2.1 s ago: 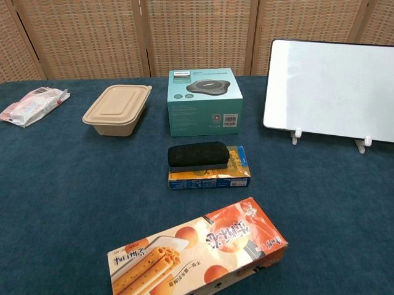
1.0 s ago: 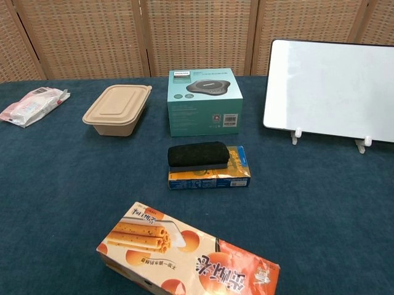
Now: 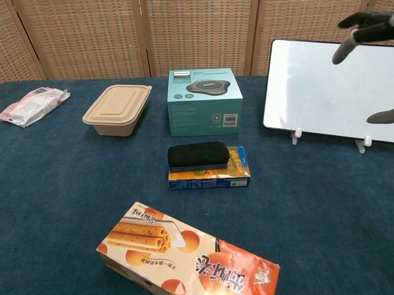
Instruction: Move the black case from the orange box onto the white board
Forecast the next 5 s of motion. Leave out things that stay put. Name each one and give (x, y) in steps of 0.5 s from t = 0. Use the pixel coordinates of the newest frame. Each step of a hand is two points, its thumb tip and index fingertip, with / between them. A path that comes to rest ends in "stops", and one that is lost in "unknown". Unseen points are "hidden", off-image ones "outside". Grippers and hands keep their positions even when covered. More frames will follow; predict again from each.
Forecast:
five-fingered robot hand: (368, 120)/(335, 62) (288, 151)/(263, 102) (259, 159)/(238, 116) (241, 160)/(223, 121) (225, 160)/(211, 122) (218, 167)/(207, 132) (212, 174)/(202, 140) (206, 176)/(196, 143) (197, 174)/(188, 141) (195, 168)/(186, 136) (202, 172)/(195, 143)

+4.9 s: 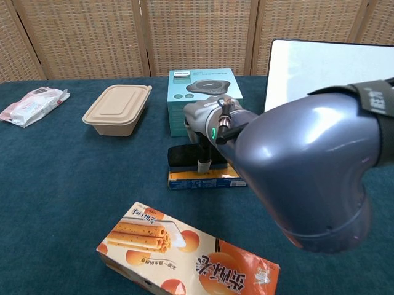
black case with blue base: (198, 157) (201, 159) (207, 144) (240, 104) (302, 63) (338, 61) (335, 62) (329, 64) (329, 70) (331, 74) (331, 77)
five-fingered robot hand: (202, 171)/(194, 143) (204, 172)/(199, 145) (209, 158)/(205, 130) (241, 116)/(240, 89) (299, 76)/(305, 48) (335, 75)/(343, 47) (331, 76)/(340, 49) (325, 78)/(334, 51) (325, 82)/(334, 57) (326, 86)/(336, 62) (326, 89)/(335, 65)

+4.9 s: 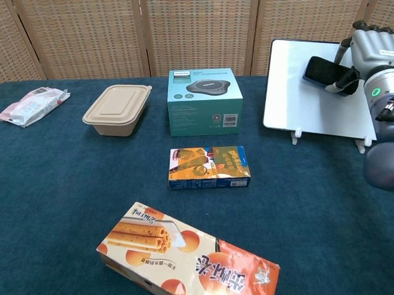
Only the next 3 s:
five-fingered robot hand: (327, 88)/(336, 64) (324, 92)/(333, 68) (323, 94)/(331, 71) (324, 92)/(338, 41) (329, 90)/(352, 27) outside outside

